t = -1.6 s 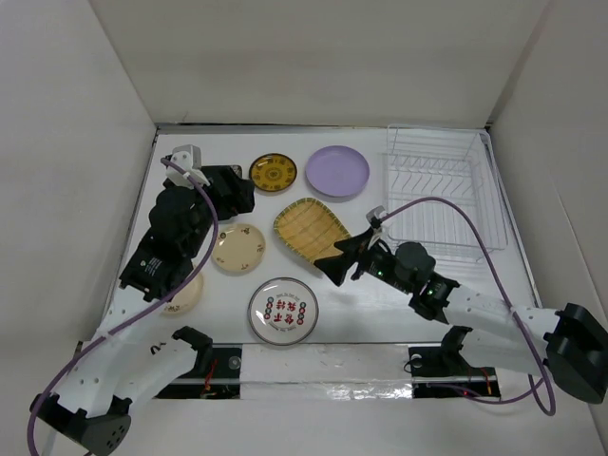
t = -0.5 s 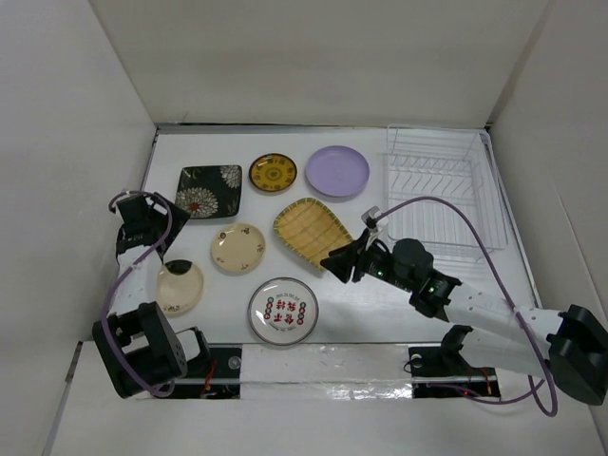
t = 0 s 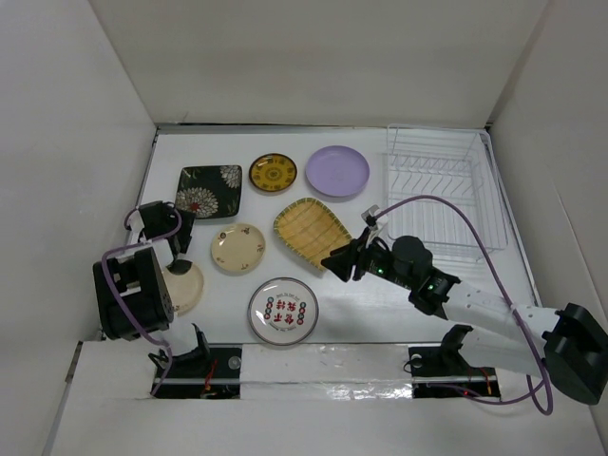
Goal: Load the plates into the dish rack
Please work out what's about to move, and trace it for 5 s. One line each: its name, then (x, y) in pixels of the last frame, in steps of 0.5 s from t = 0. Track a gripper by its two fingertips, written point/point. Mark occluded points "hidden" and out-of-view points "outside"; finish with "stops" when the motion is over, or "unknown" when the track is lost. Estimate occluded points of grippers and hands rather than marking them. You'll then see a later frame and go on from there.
black square floral plate: (209, 192) (211, 189) (212, 189) (213, 196) (215, 186) (226, 177) (239, 183) (341, 129) (425, 108) (466, 134) (490, 146)
robot's left gripper: (187, 234)/(192, 215) (190, 214)/(191, 207) (192, 217)/(192, 215) (190, 217)/(190, 215) (192, 207)/(192, 205) (193, 191)/(194, 189) (205, 201)/(205, 199) (230, 196)/(244, 192) (272, 234)/(274, 235) (266, 238)/(268, 239) (264, 236)/(265, 237)
robot's right gripper: (320, 261)/(327, 254) (320, 261)/(328, 254) (323, 258)/(331, 250) (317, 254)/(320, 252) (283, 219)/(301, 213) (258, 190)/(273, 188) (251, 187)/(252, 187) (319, 142)/(321, 142) (493, 129)/(496, 131) (513, 157)/(516, 158) (502, 149)/(505, 150)

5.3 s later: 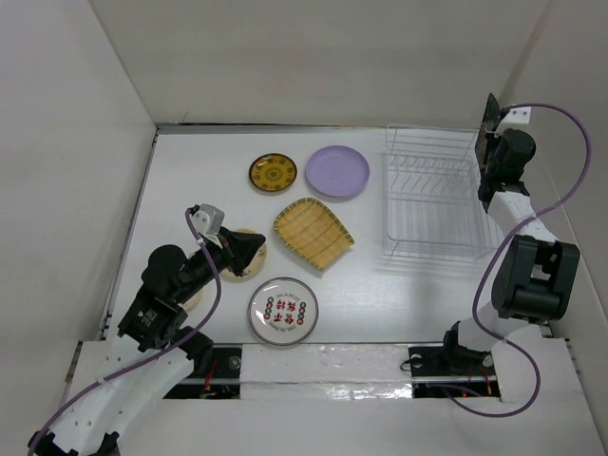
black square floral plate: (488, 142) (474, 170) (479, 167) (479, 167) (479, 167) (475, 169) (475, 175) (478, 171) (480, 169) stops
robot's left gripper: (263, 235)/(265, 236) (264, 235)/(265, 236) (263, 235)/(265, 236) (264, 234)/(266, 235) (267, 235)/(269, 236) (267, 235)/(269, 236) (269, 236)/(271, 237) (270, 236)/(272, 237) (269, 235)/(271, 236) (268, 228)/(269, 229) (237, 198)/(246, 200)
robot's right gripper: (501, 142)/(505, 143) (483, 168)/(494, 170) (506, 134)/(527, 147) (500, 94)/(523, 105) (483, 153)/(509, 161) (492, 171)/(495, 172) (492, 183)/(495, 184) (499, 169)/(501, 171) (493, 172)/(500, 176) (490, 127)/(511, 141) (319, 208)/(319, 208)

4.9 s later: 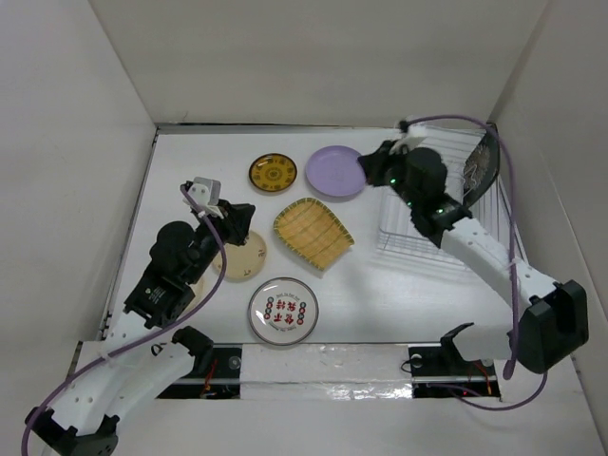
white plate with red characters: (283, 311) (283, 311) (285, 312) (361, 199) (447, 135) (473, 154) (475, 164) (482, 154) (480, 156) (475, 169) (473, 173)
robot's left gripper: (249, 204)/(253, 205) (232, 199)/(244, 201) (234, 200)/(247, 203) (247, 209)/(259, 216) (243, 232)/(252, 241) (242, 231)/(252, 241) (245, 231)/(255, 240) (248, 230)/(258, 239) (248, 229)/(258, 238) (248, 228)/(259, 236) (250, 230)/(254, 232)
robot's right gripper: (358, 158)/(358, 158) (312, 300)/(325, 294) (305, 300)/(305, 300) (362, 195)/(362, 195) (482, 130)/(482, 130) (498, 141)/(498, 141) (484, 162)/(484, 162) (503, 135)/(503, 135) (490, 152)/(490, 152) (457, 149)/(468, 150) (326, 201)/(341, 194)

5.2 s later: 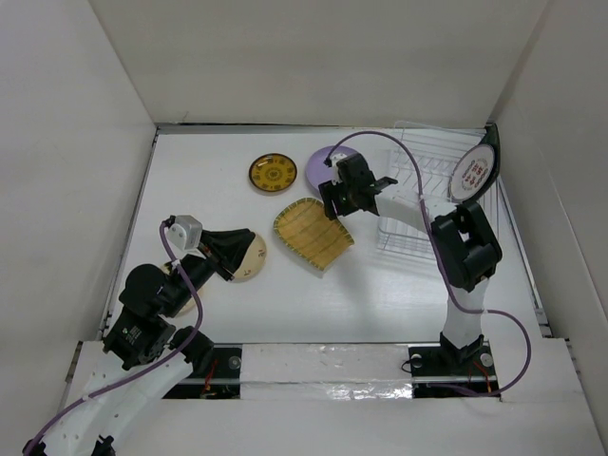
yellow woven-pattern scoop plate: (313, 233) (300, 238) (364, 165) (485, 141) (480, 144) (456, 169) stops
cream plate with small motifs: (239, 254) (239, 254) (239, 254) (239, 254) (239, 254) (239, 254) (239, 254) (238, 256) (260, 238) (383, 132) (456, 142)
robot's left gripper: (250, 229)/(254, 232) (249, 231)/(253, 233) (247, 233)/(251, 236) (245, 234)/(249, 238) (245, 235)/(249, 238) (244, 233)/(248, 236) (244, 231)/(247, 233) (239, 223)/(242, 225) (241, 221)/(246, 222) (245, 227)/(250, 229) (244, 231)/(249, 234)
robot's right gripper: (325, 214)/(341, 208) (320, 226)/(320, 226) (359, 171)/(359, 171) (490, 135)/(490, 135) (490, 137)/(490, 137) (465, 153)/(475, 152) (391, 106)/(391, 106) (258, 231)/(273, 223) (261, 247)/(261, 247) (430, 124)/(430, 124) (466, 138)/(466, 138)

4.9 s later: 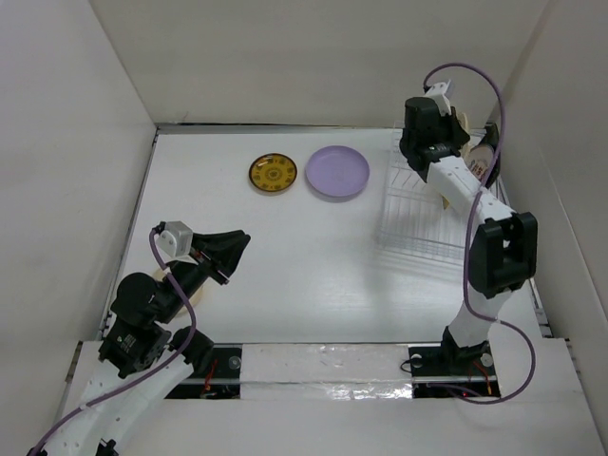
cream plate with small motifs: (459, 139) (447, 157) (444, 171) stops
cream plate with dark patch: (177, 288) (177, 288) (177, 288) (177, 288) (177, 289) (176, 293) (205, 256) (313, 160) (428, 127) (440, 147) (436, 164)
robot's left gripper: (244, 231)/(249, 234) (244, 231)/(249, 235) (241, 229)/(246, 232) (190, 222)/(194, 223) (191, 217)/(198, 216) (195, 214)/(202, 213) (194, 215)/(201, 214) (224, 218)/(235, 221) (233, 227)/(243, 231) stops
robot's right gripper: (469, 136)/(469, 136) (450, 144)/(450, 144) (413, 139)/(414, 139) (231, 236)/(237, 232) (197, 270)/(211, 265) (192, 279)/(194, 279) (222, 264)/(222, 264) (322, 152)/(322, 152) (456, 126)/(456, 126) (457, 146)/(457, 146) (435, 156)/(449, 154)

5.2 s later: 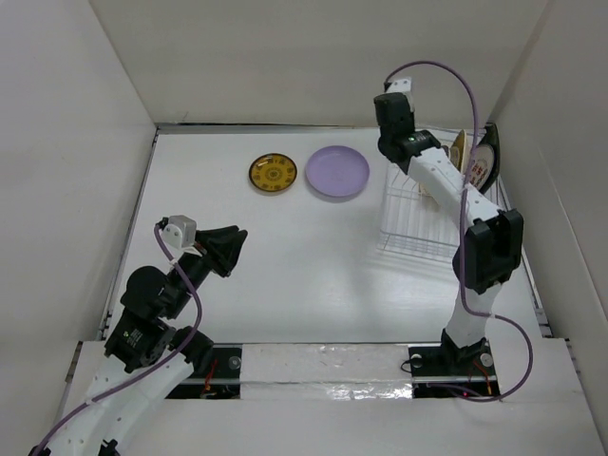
purple round plate: (337, 171) (337, 171) (337, 171) (334, 173) (326, 177) (375, 151) (429, 129) (444, 134) (440, 141) (441, 150) (429, 167)
robot's right gripper: (405, 134)/(405, 134) (314, 177)/(326, 172) (346, 145)/(368, 141) (344, 155)/(365, 152) (352, 170)/(353, 170) (378, 142)/(378, 142) (463, 119)/(463, 119) (465, 126)/(465, 126) (460, 127)/(460, 127) (469, 129)/(469, 129) (436, 144)/(450, 138)

